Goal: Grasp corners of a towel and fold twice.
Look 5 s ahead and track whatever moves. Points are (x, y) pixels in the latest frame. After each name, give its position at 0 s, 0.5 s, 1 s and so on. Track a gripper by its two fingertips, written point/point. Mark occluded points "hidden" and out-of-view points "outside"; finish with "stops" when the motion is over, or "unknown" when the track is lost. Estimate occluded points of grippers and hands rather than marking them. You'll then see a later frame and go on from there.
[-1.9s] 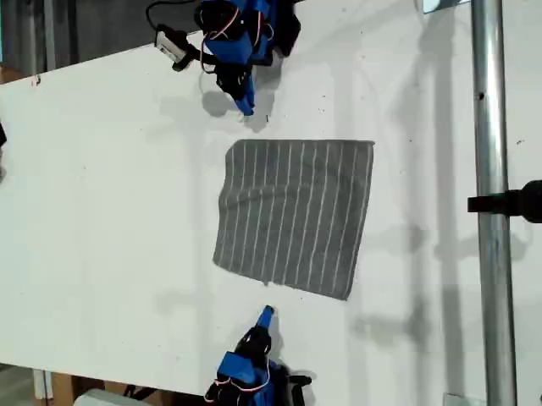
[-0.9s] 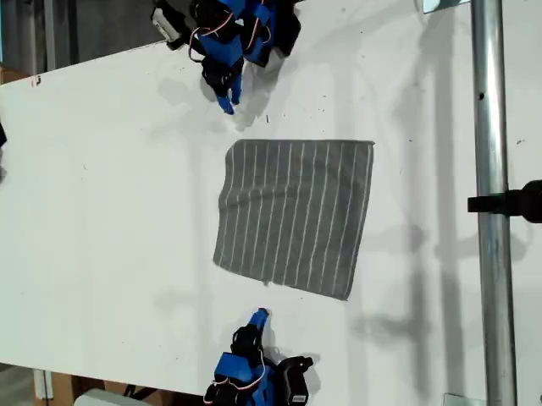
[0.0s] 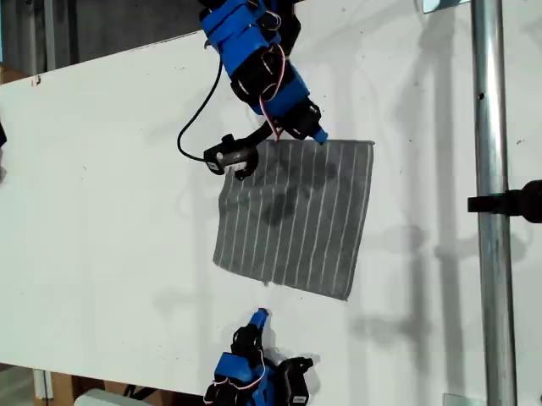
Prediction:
gray striped towel: (295, 214) (295, 214) (294, 214) (293, 215) (293, 215) (293, 215) (293, 215) (293, 215) (292, 215) (286, 218) (279, 223)
robot's left gripper: (264, 311)/(264, 311) (264, 311)/(264, 311) (264, 311)/(264, 311) (264, 311)/(264, 311) (252, 315)/(252, 315) (275, 304)/(275, 303) (292, 292)/(314, 283) (317, 284)/(340, 271) (329, 285)/(333, 283) (330, 282)/(331, 281) (317, 291)/(317, 291)
robot's right gripper: (318, 139)/(312, 134) (319, 125)/(296, 103) (337, 139)/(317, 120) (347, 161)/(340, 154) (346, 166)/(346, 166) stops

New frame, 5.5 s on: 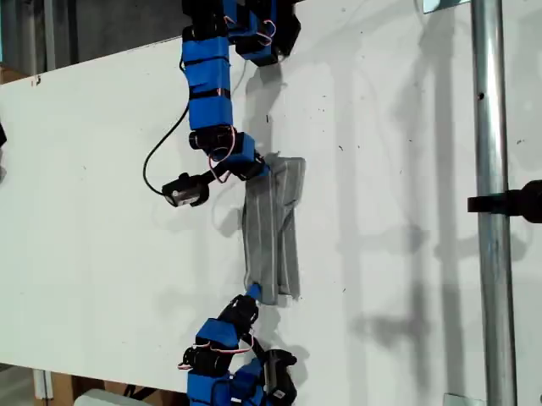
gray striped towel: (273, 228) (261, 231) (257, 232) (264, 230) (271, 231) (273, 232) (272, 215) (271, 189) (273, 175) (276, 183) (277, 185)
robot's left gripper: (254, 283)/(254, 283) (219, 285)/(219, 285) (250, 291)/(250, 291) (267, 294)/(271, 290) (266, 318)/(269, 318) (282, 319)/(285, 320) stops
robot's right gripper: (262, 172)/(262, 172) (219, 175)/(219, 175) (257, 176)/(257, 176) (266, 166)/(263, 162) (252, 144)/(242, 121) (262, 141)/(261, 117) (264, 182)/(268, 166) (256, 146)/(256, 146) (260, 146)/(259, 146) (256, 197)/(255, 188) (213, 162)/(214, 160)

